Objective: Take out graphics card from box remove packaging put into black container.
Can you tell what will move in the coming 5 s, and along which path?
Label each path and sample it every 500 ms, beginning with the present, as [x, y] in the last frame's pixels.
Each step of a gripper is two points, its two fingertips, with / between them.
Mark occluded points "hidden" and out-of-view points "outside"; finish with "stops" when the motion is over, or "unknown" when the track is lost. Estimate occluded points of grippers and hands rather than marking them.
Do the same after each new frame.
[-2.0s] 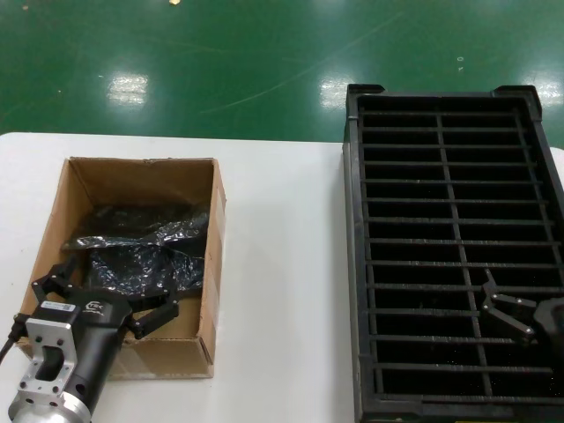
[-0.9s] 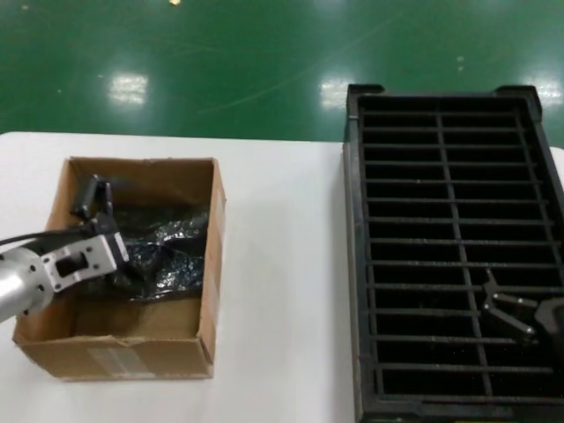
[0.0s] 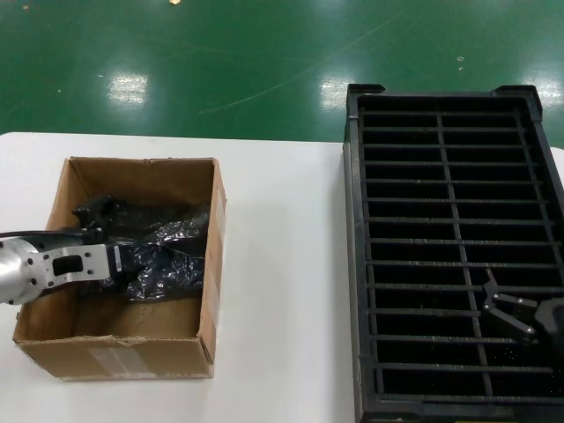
translucent anti-static bag: [142, 229] [142, 229] [139, 223] [136, 216] [132, 188] [168, 207] [215, 260] [218, 262] stops
graphics card: [144, 232] [144, 232] [139, 226] [134, 221] [130, 189] [170, 209] [221, 263] [225, 264] [228, 266] stops
robot's left gripper: [129, 199]/[139, 262] [139, 218]/[144, 250] [136, 222]/[137, 232] [130, 206]/[131, 211] [112, 149]/[114, 154] [157, 181]/[159, 187] [211, 235]/[212, 241] stops
robot's right gripper: [488, 274]/outside [488, 274]/outside [488, 274]/outside [488, 274]/outside [488, 274]/outside [488, 274]/outside [488, 274]/outside [416, 247]/[507, 227] [342, 225]/[420, 191] [352, 226]/[407, 197] [358, 266]/[380, 251]

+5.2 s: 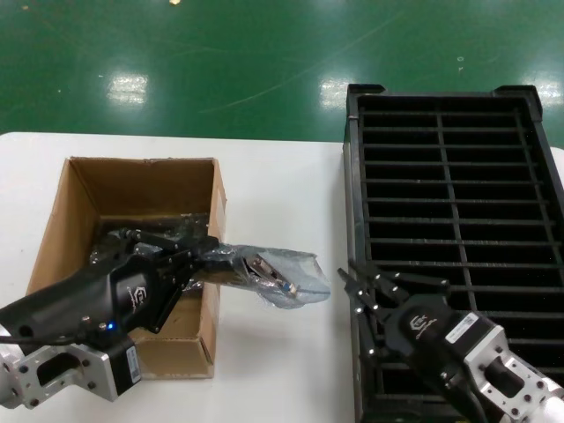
robot's right gripper: [342, 279]/[354, 268] [296, 285]/[300, 280] [288, 268]/[292, 264] [273, 268]/[276, 264] [264, 303]/[274, 287] [256, 282]/[273, 259] [257, 271]/[267, 259] [262, 282]/[269, 273] [281, 276]/[289, 267] [268, 288]/[276, 278] [259, 289]/[266, 280]

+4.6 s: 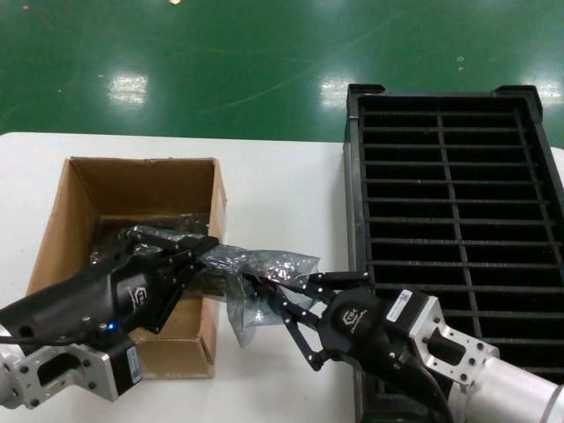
translucent anti-static bag: [228, 272] [228, 269] [229, 268] [229, 259] [230, 254] [244, 249] [264, 245] [277, 247] stops
graphics card: [225, 276] [225, 271] [225, 266] [234, 264] [252, 266] [308, 260] [378, 255] [417, 269] [427, 261] [424, 282] [432, 336]
robot's right gripper: [265, 290]/[273, 280] [256, 288]/[265, 276] [257, 275]/[271, 259] [266, 269]/[274, 260] [278, 273]/[286, 263] [326, 278]/[334, 267] [422, 281]/[430, 270] [458, 297]/[466, 285] [480, 288]/[488, 278] [461, 301]/[468, 289] [475, 361]/[479, 347]

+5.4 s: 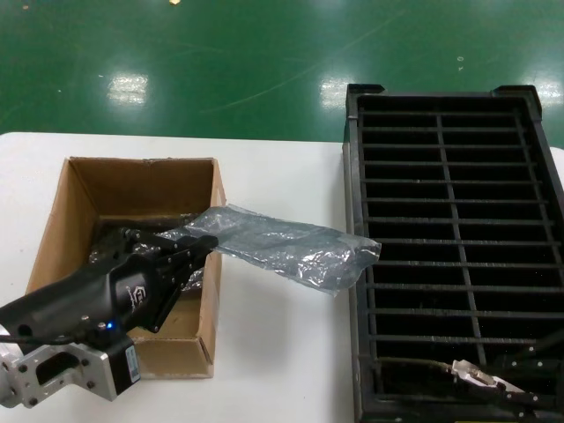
translucent anti-static bag: [277, 248] [277, 248] [277, 248] [277, 248] [277, 248] [277, 248] [277, 248] [307, 241] [353, 232] [292, 262] [290, 331]
graphics card: [438, 380] [448, 374] [462, 376] [461, 379] [449, 381] stops
robot's left gripper: [213, 236]/[214, 242] [213, 236]/[214, 242] [213, 236]/[214, 242] [213, 236]/[214, 242] [213, 236]/[214, 242] [213, 236]/[214, 242] [213, 236]/[214, 242] [234, 240]/[235, 246] [280, 260]/[284, 263] [257, 260]/[263, 263] [208, 129]/[235, 144]
robot's right gripper: [480, 390]/[482, 376] [485, 386]/[487, 372] [491, 378]/[492, 364] [486, 385]/[486, 371] [474, 382]/[474, 361] [473, 335]/[482, 295] [533, 226]/outside outside stops

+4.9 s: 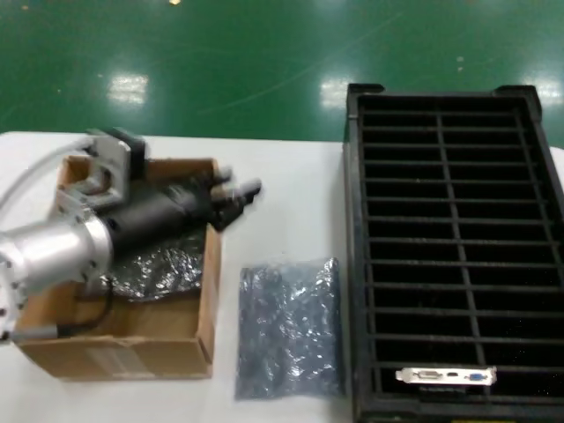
robot's left gripper: [235, 172]/[255, 182] [118, 59]/[173, 106] [103, 79]/[188, 137] [91, 112]/[189, 163] [83, 154]/[182, 190] [76, 205]/[173, 225] [71, 249]/[167, 258] stops
robot's right gripper: outside [562, 224]/outside [538, 228]/outside [519, 233]/outside [507, 242]/outside [499, 256]/outside [494, 272]/outside stops

